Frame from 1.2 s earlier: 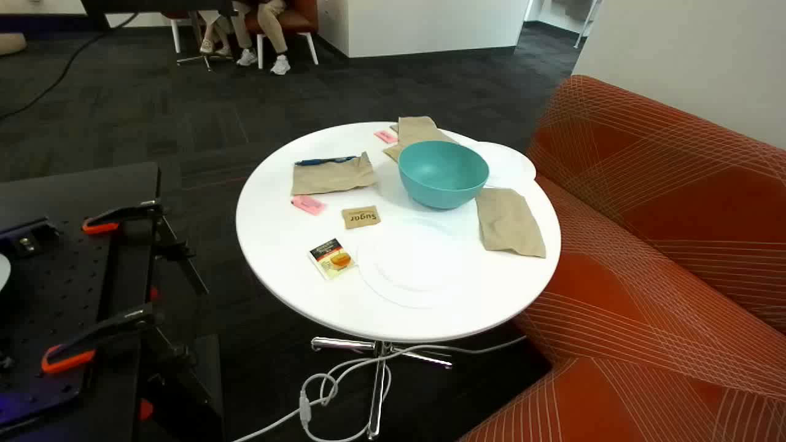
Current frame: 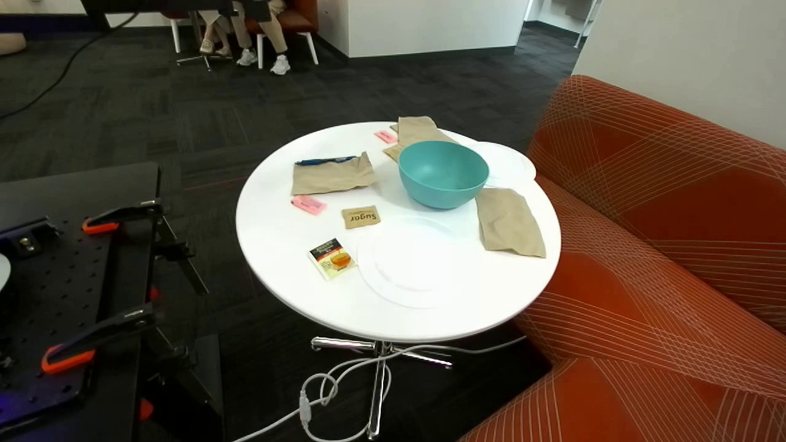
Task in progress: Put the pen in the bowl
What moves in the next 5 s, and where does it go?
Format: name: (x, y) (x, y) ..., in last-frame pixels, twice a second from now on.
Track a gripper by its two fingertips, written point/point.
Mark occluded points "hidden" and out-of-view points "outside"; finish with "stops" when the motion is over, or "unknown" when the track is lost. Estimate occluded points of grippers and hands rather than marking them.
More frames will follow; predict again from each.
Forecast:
blue pen: (327, 161) (327, 161) (327, 161) (327, 161) (327, 161) (327, 161) (327, 160) (329, 158) (330, 157) (332, 153) (335, 147)
gripper: (264, 18)/(253, 11) (292, 62)/(278, 47) (306, 92)/(295, 75) (294, 119)/(288, 102) (304, 137)/(299, 118) (320, 148)/(316, 129) (329, 152)/(325, 133) (334, 157)/(329, 138) (336, 158)/(333, 148) (339, 154)/(338, 152) (342, 148)/(341, 145)

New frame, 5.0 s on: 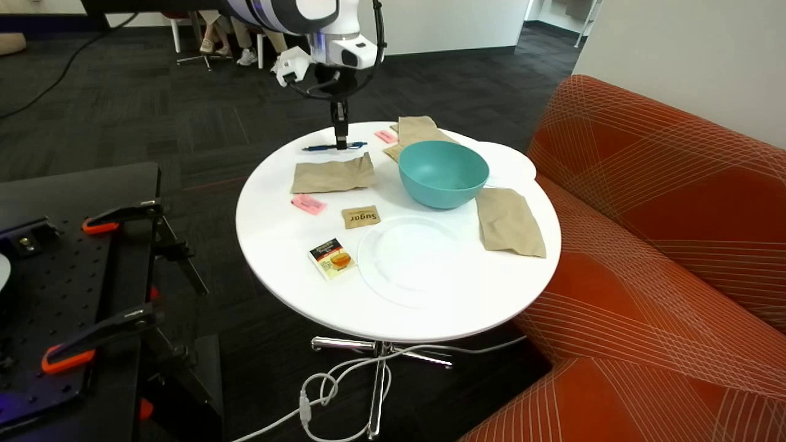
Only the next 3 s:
blue pen: (335, 147) (371, 126) (406, 105) (435, 118) (447, 165) (444, 181) (440, 182)
gripper: (342, 148)/(341, 145) (367, 117)/(367, 114) (412, 102)/(413, 99) (443, 118)/(446, 115) (448, 148)/(451, 145) (448, 155)/(461, 142) (446, 153)/(466, 134)

